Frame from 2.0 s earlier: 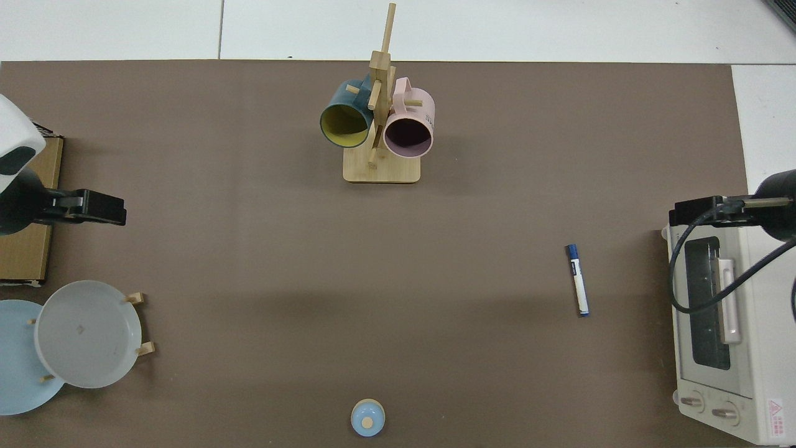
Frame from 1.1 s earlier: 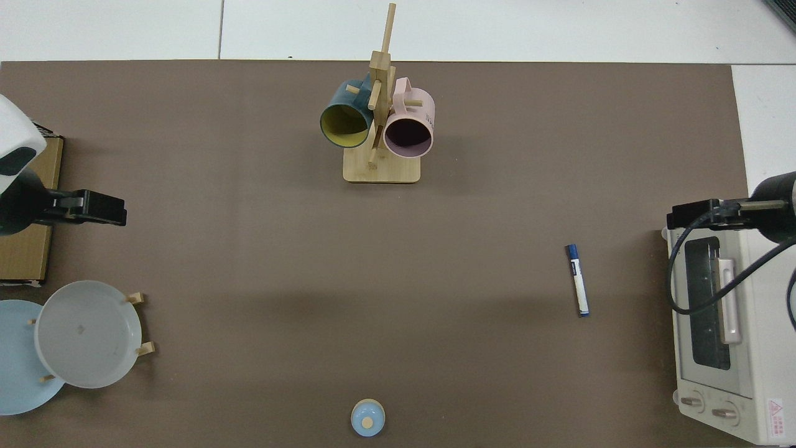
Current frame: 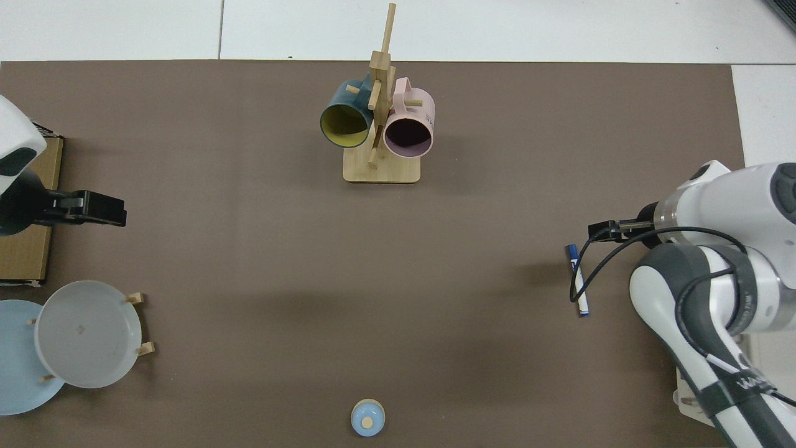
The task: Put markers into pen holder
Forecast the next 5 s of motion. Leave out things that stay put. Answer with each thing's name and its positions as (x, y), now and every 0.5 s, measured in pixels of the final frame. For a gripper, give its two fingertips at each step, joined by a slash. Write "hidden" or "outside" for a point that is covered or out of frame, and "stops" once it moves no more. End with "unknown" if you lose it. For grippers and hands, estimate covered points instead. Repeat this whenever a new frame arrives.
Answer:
white marker with blue cap: (577, 280) (577, 280) (577, 280) (579, 279) (583, 269) (578, 258) (557, 264) (475, 285) (424, 300) (393, 293) (389, 291)
robot's left gripper: (120, 220)/(52, 220) (120, 220)/(52, 220) (120, 220)/(52, 221) (121, 222)/(53, 223) (120, 230)/(54, 220) (110, 249)/(58, 214) (111, 262)/(84, 204) (185, 282)/(175, 220) (271, 309)/(261, 249) (346, 345)/(340, 284) (363, 348)/(357, 289)
robot's right gripper: (640, 236)/(592, 237) (613, 250)/(569, 252) (599, 264)/(558, 267) (584, 264)/(569, 265) (583, 257)/(576, 256) (603, 236)/(595, 233) (590, 247)/(583, 240) (487, 281)/(482, 271) (448, 301)/(445, 291) (414, 295)/(413, 285) (413, 293)/(411, 283)

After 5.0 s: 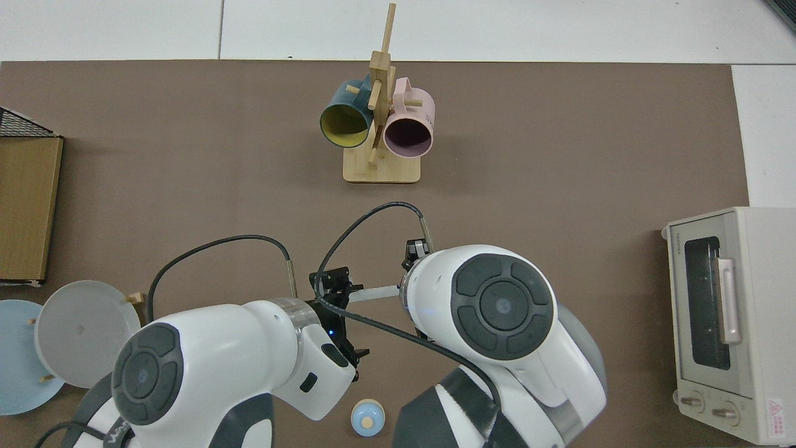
white marker with blue cap: (389, 291) (388, 297) (384, 307) (376, 317) (239, 305) (85, 284) (0, 265) hidden hidden hidden hidden
robot's left gripper: (364, 348)/(358, 289) (371, 329)/(367, 292) (372, 314)/(370, 303) (356, 326)/(355, 315) (216, 316)/(214, 306) (47, 299)/(43, 288) outside outside outside outside outside
robot's right gripper: (413, 293)/(411, 283) (413, 298)/(411, 288) (415, 306)/(411, 285) (454, 318)/(428, 264) (595, 273)/(538, 242) (671, 251)/(609, 239) (723, 234)/(657, 233) (717, 233)/(651, 233) (709, 245)/(645, 243) stops

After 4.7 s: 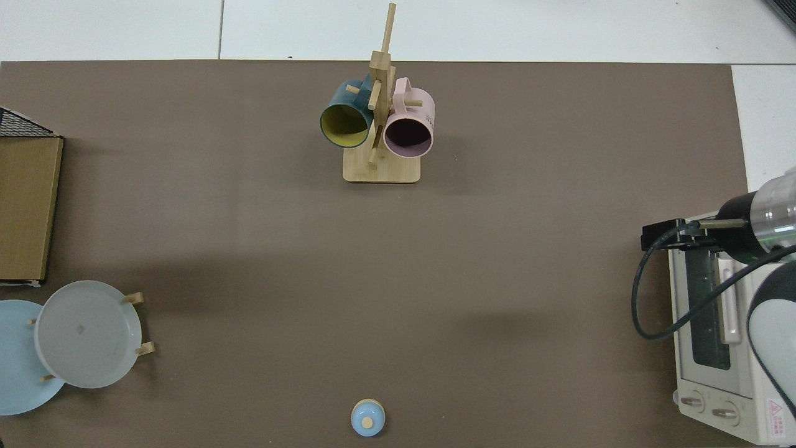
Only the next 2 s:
robot's left gripper: outside outside outside (77, 252)/(36, 215) (156, 217)/(100, 198)

